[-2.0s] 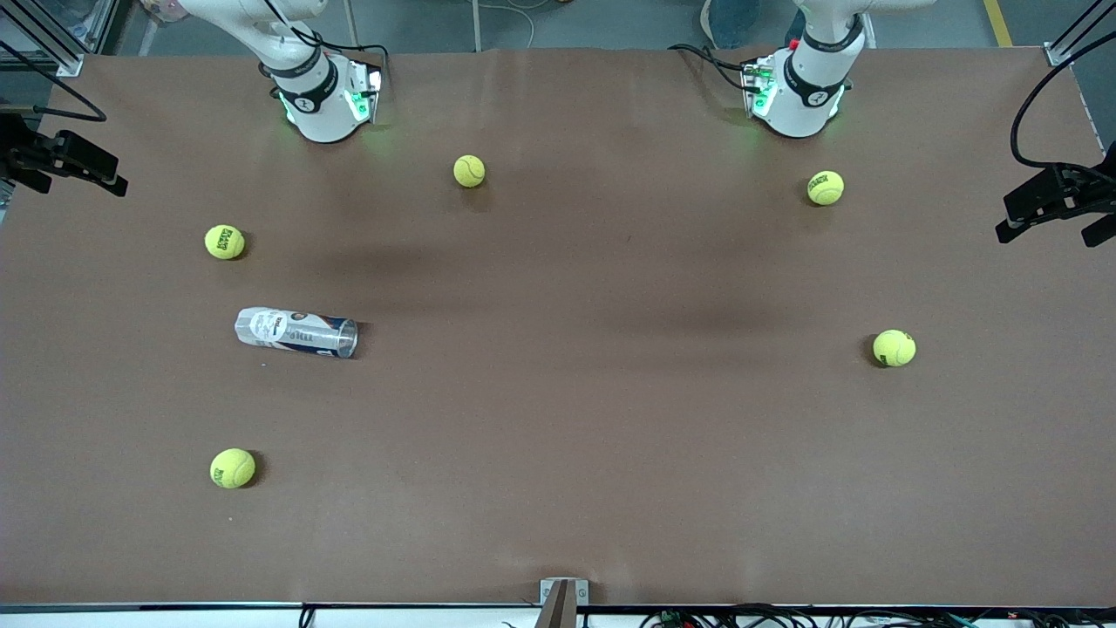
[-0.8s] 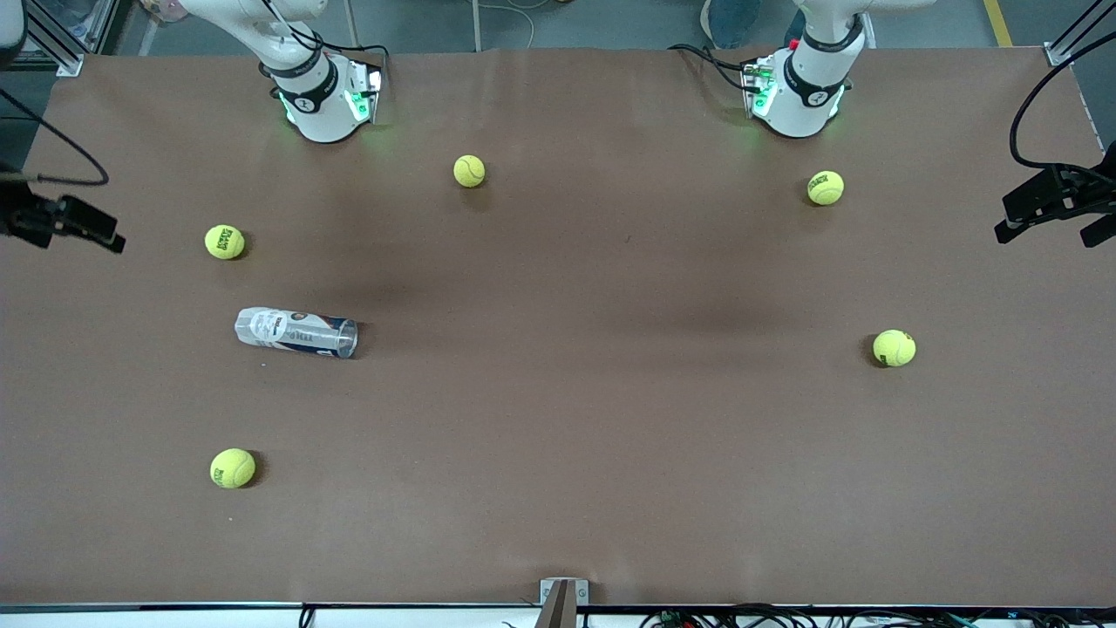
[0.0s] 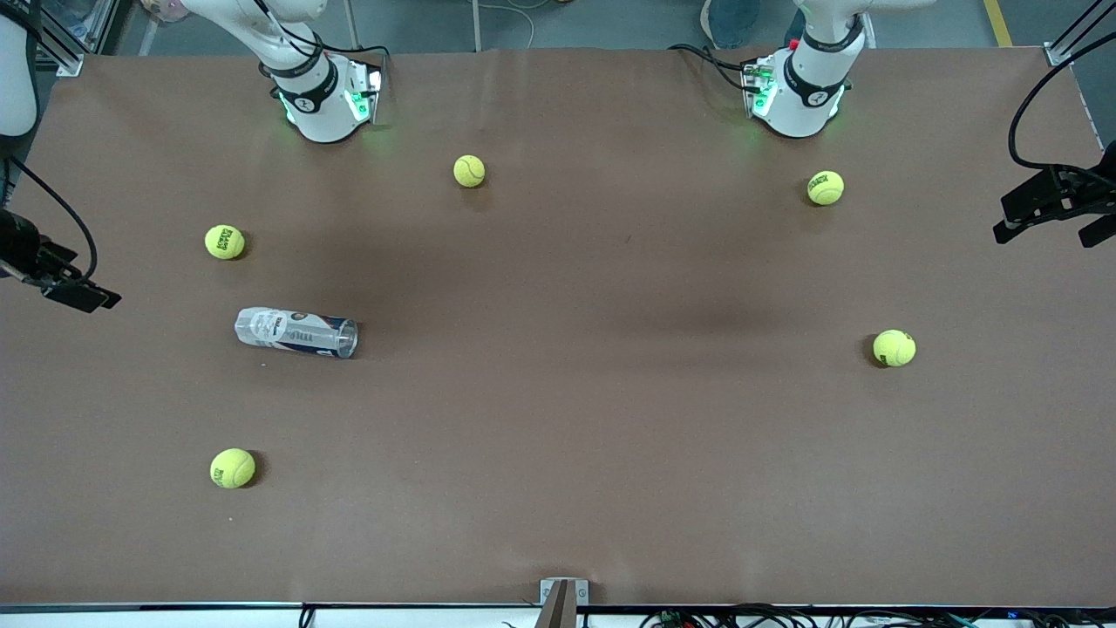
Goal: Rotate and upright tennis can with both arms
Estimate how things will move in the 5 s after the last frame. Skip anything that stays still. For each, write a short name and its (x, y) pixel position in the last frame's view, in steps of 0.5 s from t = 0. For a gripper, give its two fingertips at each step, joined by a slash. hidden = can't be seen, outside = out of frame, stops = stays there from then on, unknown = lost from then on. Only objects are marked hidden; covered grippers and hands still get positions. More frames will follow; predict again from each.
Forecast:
clear Wilson tennis ball can: (296, 331) (296, 331) (296, 331) (296, 331) (296, 331) (296, 332) (297, 335) (320, 327) (407, 316) (520, 297) (584, 307)
robot's left gripper: (1000, 237)/(1080, 240) (999, 237)/(1079, 241) (999, 237)/(1079, 241) (999, 237)/(1079, 241) (999, 237)/(1078, 241) (998, 237)/(1078, 241) (998, 237)/(1078, 241) (998, 237)/(1078, 241) (997, 237)/(1077, 241) (997, 237)/(1076, 241) (934, 240)/(1009, 249)
robot's right gripper: (72, 261)/(114, 300) (145, 259)/(150, 317) (218, 279)/(211, 334) (267, 294)/(257, 342) (284, 299)/(273, 344) (291, 310)/(280, 353) (283, 316)/(277, 346) (297, 309)/(293, 337) (385, 300)/(382, 332) (516, 282)/(520, 313) (573, 294)/(578, 323)

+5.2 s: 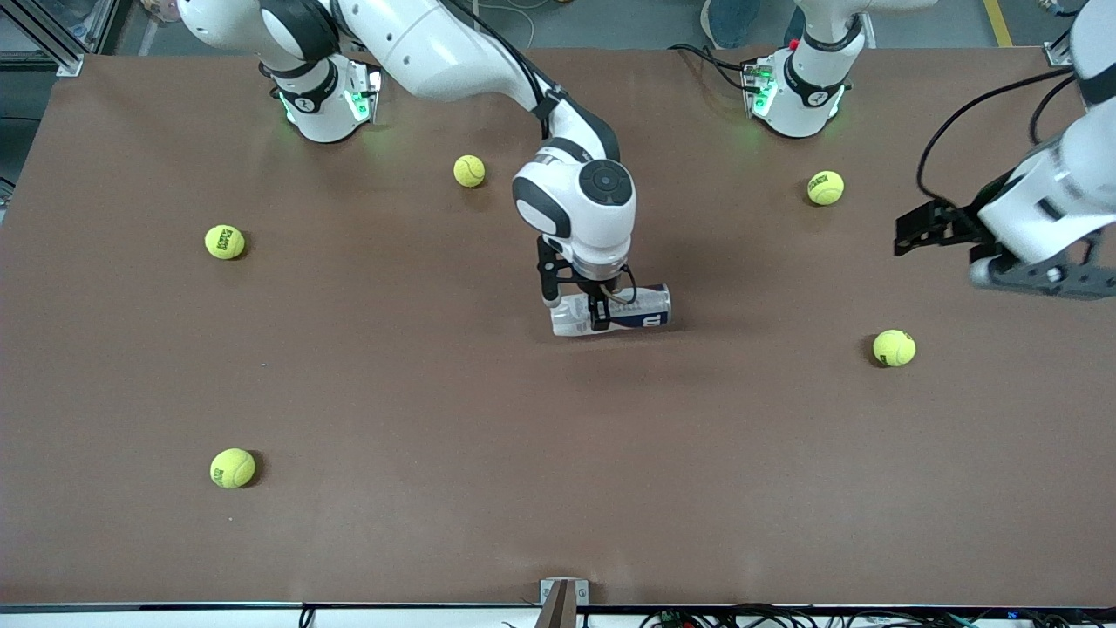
clear Wilson tennis ball can: (610, 310) (632, 319) (639, 316) (640, 316) (640, 316) (640, 316) (639, 318) (644, 325) (660, 321) (669, 307) (635, 284)
robot's left gripper: (895, 251)/(965, 259) (777, 295)/(828, 302) (753, 320)/(786, 318) (735, 317)/(753, 317) (720, 308)/(725, 312) (692, 312)/(694, 317) (671, 312)/(673, 315) (677, 334)/(677, 334) (695, 326)/(695, 326) (680, 320)/(682, 319) (622, 285)/(624, 285)
robot's right gripper: (591, 298)/(596, 326) (613, 306)/(616, 333) (620, 302)/(625, 330) (621, 297)/(627, 334) (627, 278)/(630, 319) (568, 301)/(580, 349) (433, 328)/(469, 370) (254, 357)/(307, 378) (101, 340)/(163, 346) (77, 339)/(141, 343) (70, 322)/(136, 325)

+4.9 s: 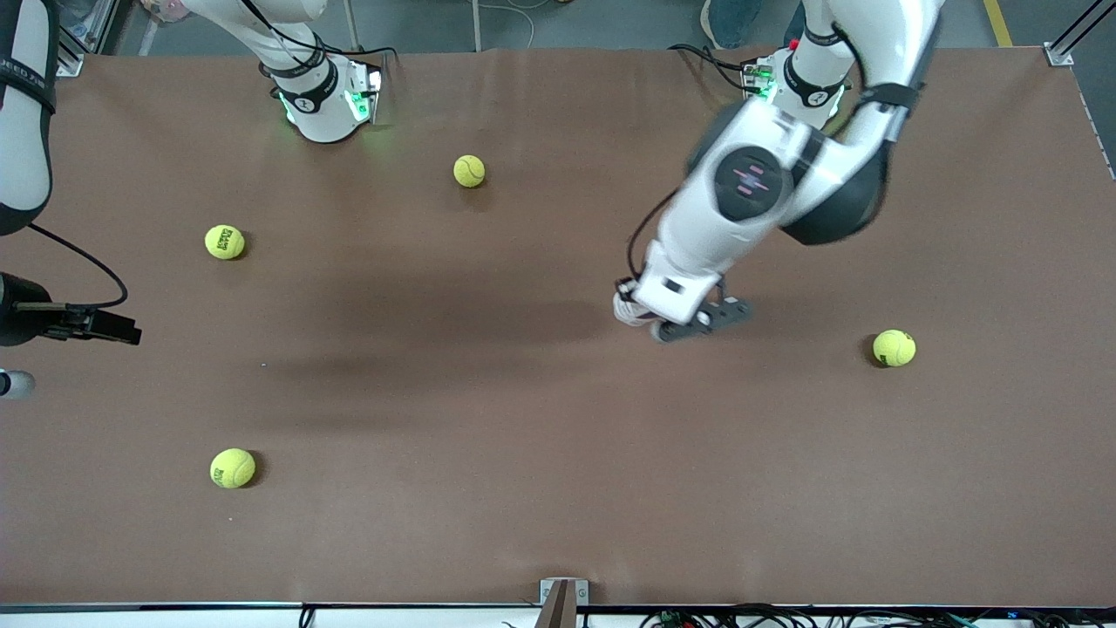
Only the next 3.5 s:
clear Wilson tennis ball can: (650, 291) (596, 266) stops
robot's left gripper: (645, 299)/(646, 299) (578, 265)/(580, 265) (567, 271)/(571, 270) (551, 276)/(578, 266) (562, 278)/(620, 261) (721, 314)/(787, 301) (884, 296)/(957, 293) (972, 277)/(1053, 280)
robot's right gripper: (69, 334)/(135, 338) (49, 293)/(120, 294) (50, 271)/(122, 272) (52, 242)/(124, 243) (39, 208)/(114, 209) (36, 201)/(111, 201) (54, 198)/(125, 196) (57, 196)/(128, 194)

